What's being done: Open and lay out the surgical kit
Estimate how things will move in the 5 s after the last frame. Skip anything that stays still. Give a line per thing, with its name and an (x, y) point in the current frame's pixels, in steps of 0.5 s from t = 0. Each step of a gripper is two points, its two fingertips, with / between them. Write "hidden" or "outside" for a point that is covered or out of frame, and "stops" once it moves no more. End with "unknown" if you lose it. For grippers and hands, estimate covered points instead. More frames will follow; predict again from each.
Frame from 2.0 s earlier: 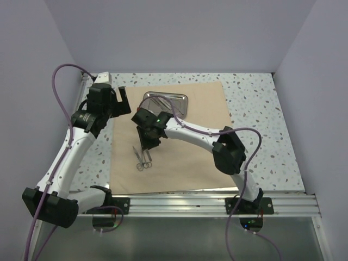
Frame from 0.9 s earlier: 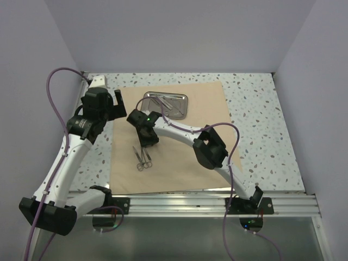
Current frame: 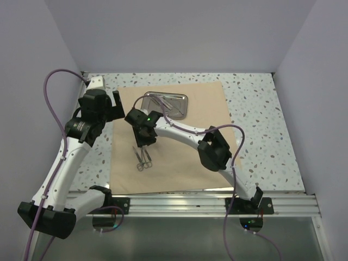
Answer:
beige cloth wrap: (173, 138) (173, 138) (173, 138) (176, 138) (178, 139) (180, 139) stops
steel scissors: (140, 159) (140, 159) (140, 159) (144, 161) (148, 162) (152, 164) stops
steel ring-handled needle holder: (144, 160) (144, 160) (144, 160) (147, 162) (151, 164) (154, 166) stops
steel scalpel handle: (147, 151) (147, 151) (148, 151) (152, 151) (156, 151) (160, 152) (162, 152) (163, 152) stops
robot's right gripper: (141, 146)/(147, 144) (143, 150)/(149, 149) (145, 151)/(148, 150) (146, 150)/(146, 150) (159, 147)/(159, 147) (163, 151)/(167, 149) (157, 149)/(162, 147) (158, 150)/(163, 148) (162, 150)/(167, 148) (164, 151)/(167, 150) (164, 151)/(164, 151)

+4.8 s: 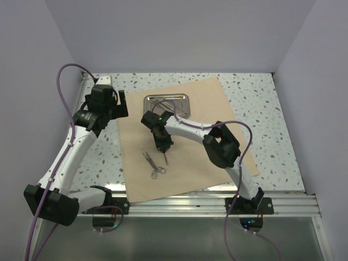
beige cloth wrap: (181, 139) (182, 139) (189, 141) (194, 142) (194, 142) (194, 142) (185, 137) (180, 135) stops
steel tray: (167, 107) (167, 107) (170, 111) (172, 113) (172, 113) (172, 113) (172, 105) (171, 102) stops
steel scissors: (153, 164) (155, 163) (170, 170) (179, 175) (179, 175) (179, 175) (157, 160) (146, 155) stops
steel ring-handled needle holder: (154, 166) (157, 165) (176, 172) (188, 177) (188, 177) (188, 177) (165, 166) (153, 161) stops
steel scalpel handle: (164, 153) (166, 151) (182, 156) (192, 158) (196, 151) (206, 147) (207, 147) (194, 148) (185, 150) stops
steel tweezers: (162, 104) (163, 105) (166, 109) (167, 112) (167, 112) (167, 112) (167, 104) (167, 99) stops
steel tweezers: (159, 105) (160, 106) (162, 111) (164, 114) (164, 114) (164, 114) (164, 104) (164, 99) stops
steel tweezers: (167, 105) (167, 105) (170, 109) (172, 111) (172, 111) (172, 111) (172, 103) (172, 99) stops
steel ring-handled forceps: (167, 110) hidden hidden (173, 116) (173, 116) (173, 116) (172, 109) (171, 105) stops
robot's left gripper: (102, 112)/(123, 109) (104, 111)/(125, 109) (108, 115)/(128, 113) (136, 139)/(153, 138) (140, 158)/(154, 158) (145, 158)/(145, 158) (129, 135)/(129, 135) (117, 127)/(134, 123) (113, 96)/(130, 91) (124, 110)/(141, 106) (128, 116)/(145, 113)
robot's right gripper: (164, 152)/(164, 152) (166, 148)/(166, 148) (186, 154)/(187, 153) (190, 151)/(190, 151) (196, 149)/(196, 149) (205, 143)/(205, 143) (210, 142)/(210, 142) (194, 143)/(194, 143) (179, 146)/(193, 146) (169, 99)/(179, 100) (179, 102)/(188, 103)

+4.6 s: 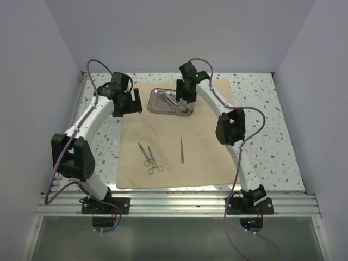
steel scalpel handle: (181, 103) (181, 103) (181, 103) (181, 103) (180, 103) (181, 103) (180, 103) (176, 103) (181, 107) (188, 126) (185, 152)
robot's left gripper: (124, 115)/(140, 112) (127, 116)/(144, 113) (122, 118)/(140, 115) (122, 118)/(139, 115) (125, 117)/(142, 114) (125, 118)/(142, 116) (121, 120)/(138, 118) (119, 125)/(136, 124) (121, 123)/(138, 122) (130, 111)/(148, 108) (147, 97)/(163, 93)
robot's right gripper: (177, 102)/(186, 102) (180, 103)/(188, 104) (188, 110)/(190, 110) (188, 111)/(188, 111) (182, 106)/(193, 107) (182, 109)/(191, 110) (183, 109)/(186, 110) (178, 110)/(178, 110) (180, 112)/(180, 112) (191, 129)/(191, 129) (180, 156)/(186, 156)

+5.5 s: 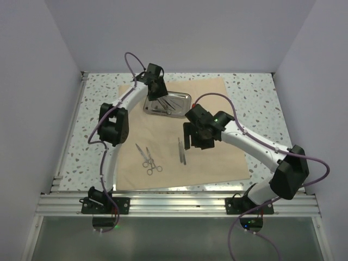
steel tweezers: (163, 101) (163, 101) (163, 101) (163, 99) (163, 92) (187, 121) (215, 153) stops
robot's left gripper: (157, 99)/(166, 96) (160, 94)/(166, 92) (164, 95)/(165, 95) (164, 93)/(164, 93) (163, 83)/(163, 83) (213, 133)/(213, 133) (215, 144)/(219, 143) (202, 119)/(220, 117) (156, 94)/(166, 92) (147, 92)/(156, 90) (151, 98)/(159, 96)
robot's right gripper: (187, 148)/(201, 148) (194, 150)/(207, 150) (197, 149)/(209, 149) (197, 149)/(208, 149) (202, 149)/(215, 149) (231, 116)/(254, 123) (235, 126)/(258, 132) (236, 126)/(259, 131) (236, 127)/(259, 133) (234, 126)/(257, 133) (232, 126)/(255, 132)

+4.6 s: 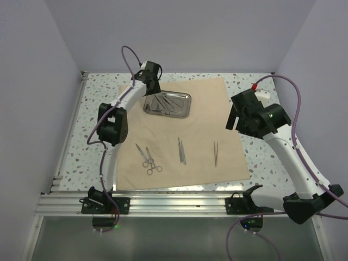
steel tweezers: (160, 101) (160, 101) (159, 102) (167, 108) (207, 148) (212, 156) stops
steel ring-handled forceps: (167, 107) (167, 107) (167, 107) (167, 107) (167, 107) (167, 107) (167, 107) (167, 107) (163, 106) (155, 103) (155, 103)
robot's left gripper: (148, 94)/(156, 92) (151, 97)/(159, 96) (155, 96)/(155, 96) (171, 96)/(171, 96) (210, 141)/(210, 141) (209, 146)/(220, 143) (170, 90)/(180, 86) (161, 99)/(168, 96) (164, 95)/(165, 95) (161, 95)/(161, 95) (166, 82)/(166, 82)
robot's right gripper: (234, 126)/(256, 133) (233, 126)/(255, 132) (235, 125)/(257, 131) (237, 116)/(260, 123) (247, 110)/(270, 120) (249, 114)/(272, 125) (243, 115)/(266, 125) (240, 115)/(262, 124) (239, 116)/(261, 124) (239, 118)/(262, 125) (241, 120)/(264, 128)

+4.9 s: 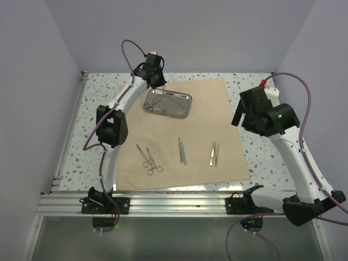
steel tweezers: (164, 91) (195, 127) (207, 153) stops
steel ring-handled forceps: (155, 103) hidden (155, 103) (155, 103) (155, 103) (155, 103) (155, 103) (158, 104) (155, 106) (148, 135) (147, 165)
robot's left gripper: (163, 85)/(163, 85) (203, 131)/(203, 131) (208, 139)/(216, 140) (159, 91)/(165, 91) (151, 99)/(157, 100) (151, 102)/(156, 103) (153, 104)/(154, 104) (161, 107)/(162, 107) (157, 102)/(157, 102) (151, 151)/(153, 151) (139, 152)/(150, 150)
robot's right gripper: (239, 122)/(262, 130) (251, 104)/(274, 116) (252, 109)/(275, 120) (248, 111)/(271, 122) (241, 111)/(263, 120) (240, 111)/(262, 120) (239, 111)/(262, 120) (236, 116)/(258, 124) (237, 117)/(259, 125) (209, 103)/(229, 108) (178, 94)/(194, 95)

